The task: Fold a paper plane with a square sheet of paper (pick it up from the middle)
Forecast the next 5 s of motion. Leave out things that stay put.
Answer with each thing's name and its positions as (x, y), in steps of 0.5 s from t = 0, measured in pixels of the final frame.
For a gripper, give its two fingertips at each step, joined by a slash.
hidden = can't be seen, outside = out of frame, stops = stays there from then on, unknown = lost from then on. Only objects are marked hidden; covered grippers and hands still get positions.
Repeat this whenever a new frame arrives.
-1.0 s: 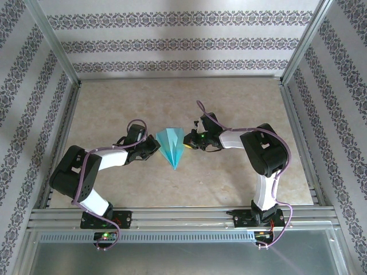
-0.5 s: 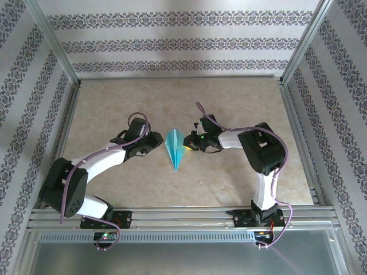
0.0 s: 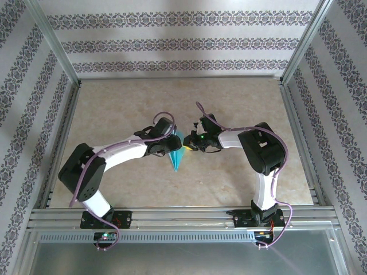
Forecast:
teal paper plane: (175, 148) (175, 148) (175, 148) (175, 148) (175, 147) (174, 141) (170, 119) (171, 116) (171, 113) (171, 111) (171, 108)
robot's left gripper: (173, 147)/(179, 145) (173, 151)/(182, 149) (174, 153)/(183, 152) (173, 155)/(179, 154) (174, 154)/(177, 154) (175, 150)/(175, 150) (168, 122)/(169, 122) (172, 115)/(173, 115) (169, 116)/(173, 116) (167, 117)/(173, 117) (166, 116)/(173, 115)
robot's right gripper: (183, 145)/(183, 145) (183, 145)/(184, 146) (183, 145)/(183, 146) (183, 145)/(183, 146) (182, 145)/(184, 146) (189, 129)/(197, 134) (210, 122)/(226, 126) (212, 128)/(230, 131) (212, 130)/(229, 133) stops

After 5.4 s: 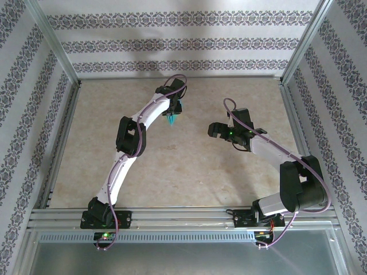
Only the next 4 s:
robot's left gripper: (167, 113)/(174, 112) (167, 112)/(174, 112) (167, 109)/(175, 108) (166, 102)/(174, 100) (134, 104)/(152, 99) (92, 142)/(113, 135) (95, 138)/(116, 134) (104, 133)/(124, 132) (105, 126)/(125, 125)
robot's right gripper: (211, 130)/(228, 134) (211, 130)/(228, 135) (210, 130)/(227, 135) (210, 130)/(227, 134) (227, 112)/(247, 116) (245, 128)/(266, 132) (241, 125)/(262, 126) (236, 125)/(256, 124) (236, 123)/(255, 123)

